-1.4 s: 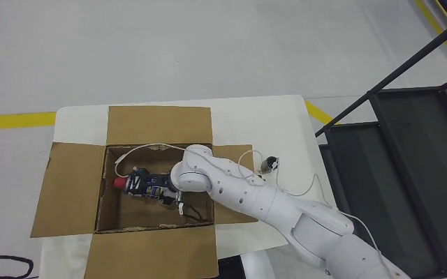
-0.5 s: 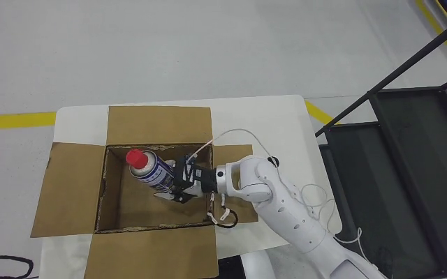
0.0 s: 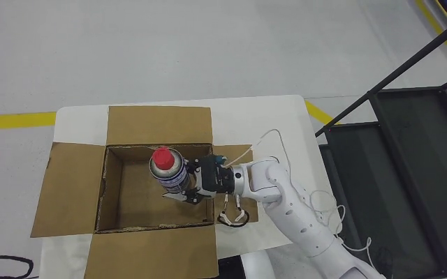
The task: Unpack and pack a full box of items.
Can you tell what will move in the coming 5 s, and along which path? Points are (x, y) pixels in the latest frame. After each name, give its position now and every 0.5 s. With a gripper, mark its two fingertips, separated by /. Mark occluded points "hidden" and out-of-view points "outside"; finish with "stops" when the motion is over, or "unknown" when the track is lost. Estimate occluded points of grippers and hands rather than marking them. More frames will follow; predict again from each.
blue spray can with red cap: (170, 170) (209, 163) (249, 157) (276, 151) (284, 148) (267, 141) (265, 138) (281, 138) (293, 135) (288, 128) (284, 124)
open cardboard box: (156, 188) (156, 188) (156, 188) (156, 188) (156, 188) (149, 190) (144, 192) stops
robot's right gripper: (164, 202)/(166, 167) (195, 186)/(199, 153) (235, 176)/(243, 148) (250, 166)/(262, 145) (261, 157)/(277, 142) (241, 152)/(257, 136) (240, 152)/(257, 138) (259, 146)/(278, 137) (272, 140)/(291, 135) (266, 132)/(285, 127) (260, 132)/(279, 125)

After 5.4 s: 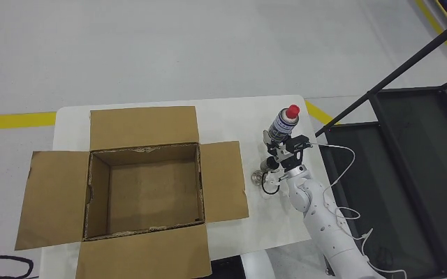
blue spray can with red cap: (284, 124) (299, 126) (314, 128) (326, 130) (330, 128) (326, 138) (315, 146) (303, 151) (303, 156) stops
robot's right gripper: (260, 132)/(279, 125) (273, 128)/(291, 123) (300, 129)/(316, 127) (300, 134)/(317, 131) (307, 130)/(325, 127) (303, 141)/(320, 138) (285, 157)/(301, 149) (281, 160)/(296, 151) (279, 162)/(295, 153) (280, 168)/(305, 153) (286, 175)/(311, 156)

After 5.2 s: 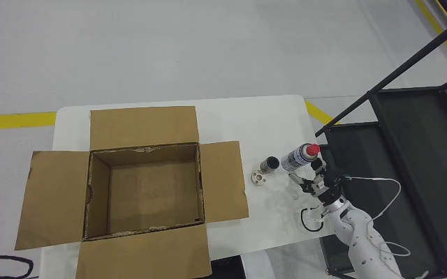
blue spray can with red cap: (300, 157) (300, 157) (300, 157) (300, 157) (303, 156) (307, 154) (311, 152) (302, 163) (281, 183) (256, 175) (236, 167)
robot's right gripper: (288, 175)/(313, 157) (288, 175)/(313, 157) (288, 175)/(313, 157) (290, 165)/(319, 150) (282, 162)/(311, 147) (288, 155)/(302, 148) (297, 154)/(312, 144) (285, 168)/(303, 151) (265, 195)/(278, 171) (234, 198)/(246, 172) (220, 179)/(232, 155)

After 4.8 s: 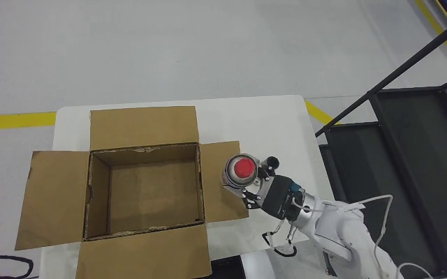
blue spray can with red cap: (240, 171) (229, 160) (208, 158) (187, 160) (182, 163) (182, 163) (167, 168) (148, 168) (148, 184) (156, 200) (161, 207)
robot's right gripper: (222, 187)/(235, 161) (212, 178)/(224, 153) (197, 173)/(210, 149) (180, 181)/(192, 156) (177, 182)/(190, 157) (177, 182)/(190, 157) (166, 187)/(174, 159) (144, 182)/(151, 155) (142, 204)/(145, 178) (151, 215)/(152, 192) (161, 220)/(162, 198)

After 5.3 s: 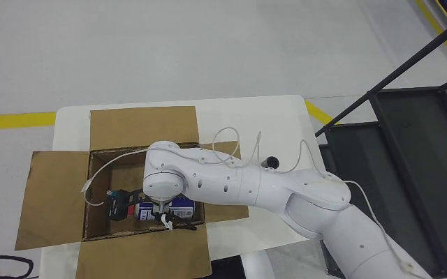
blue spray can with red cap: (161, 209) (158, 213) (153, 214) stops
robot's right gripper: (159, 223)/(160, 202) (157, 227)/(157, 206) (150, 233)/(151, 201) (143, 231)/(144, 188) (137, 221)/(135, 171) (142, 204)/(144, 148) (150, 195)/(166, 139) (170, 185)/(194, 134) (201, 184)/(232, 140) (233, 187)/(266, 152) (256, 193)/(290, 165)

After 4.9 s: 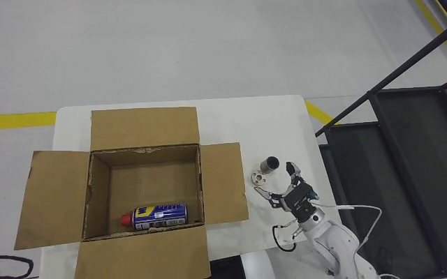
robot's right gripper: (253, 190)/(287, 161) (262, 198)/(295, 173) (262, 197)/(295, 174) (259, 196)/(290, 175) (255, 194)/(286, 173) (247, 192)/(277, 170) (242, 190)/(272, 170) (248, 187)/(279, 171) (247, 181)/(276, 169) (249, 175)/(278, 165) (251, 167)/(275, 159)

